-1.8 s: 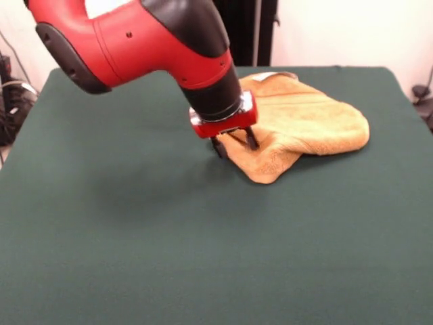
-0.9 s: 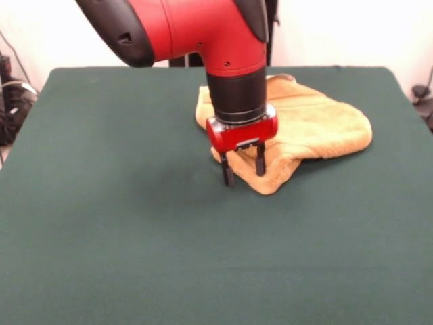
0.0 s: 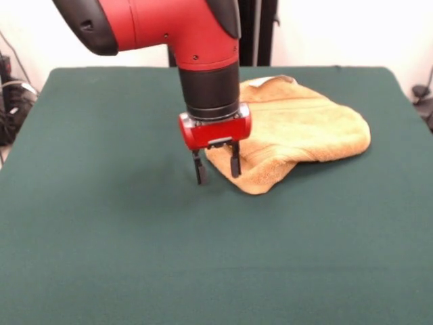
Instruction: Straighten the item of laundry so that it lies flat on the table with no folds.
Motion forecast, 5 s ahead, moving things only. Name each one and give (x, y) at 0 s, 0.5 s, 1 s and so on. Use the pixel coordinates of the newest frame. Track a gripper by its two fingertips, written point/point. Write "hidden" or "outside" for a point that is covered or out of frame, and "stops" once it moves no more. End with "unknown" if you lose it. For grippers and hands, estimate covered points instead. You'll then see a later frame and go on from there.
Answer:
orange towel: (277, 130) (277, 130) (277, 130) (277, 130) (277, 130) (277, 130) (277, 130) (277, 129) (277, 129) (274, 130) (263, 131)
gripper: (237, 178)/(213, 183) (237, 172)/(213, 177) (237, 172)/(214, 176) (239, 172)/(215, 176) (241, 172)/(218, 176) (243, 172)/(220, 176) (243, 173)/(220, 176) (233, 176)/(233, 176) (233, 176)/(233, 176) (229, 175)/(229, 175) (201, 168)/(201, 168)

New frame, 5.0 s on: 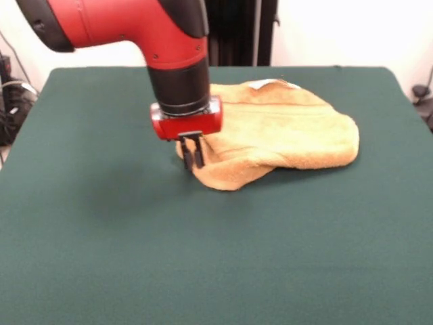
orange towel: (263, 131) (243, 135) (239, 135) (228, 138) (215, 141) (206, 144) stops
gripper: (198, 168)/(198, 168) (155, 158)/(155, 158) (152, 156)/(152, 156) (141, 154)/(141, 154) (118, 150)/(118, 150) (100, 148)/(72, 152) (86, 149)/(57, 153) (97, 148)/(68, 152) (157, 150)/(132, 155) (221, 156)/(197, 160) (238, 168)/(215, 168)

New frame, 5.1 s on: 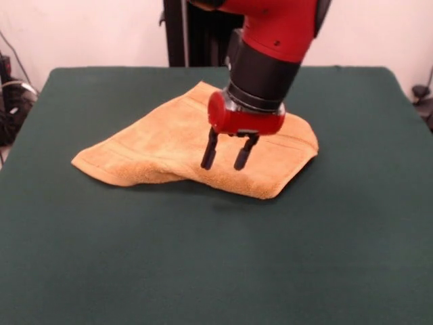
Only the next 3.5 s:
orange towel: (206, 144) (206, 145) (207, 146) (208, 146) (206, 144) (202, 142) (196, 137) (191, 131)
gripper: (238, 169)/(214, 169) (243, 187)/(221, 184) (250, 190)/(228, 185) (254, 190)/(231, 184) (258, 185)/(236, 177) (256, 176)/(234, 168) (240, 157)/(220, 148) (234, 151)/(214, 141)

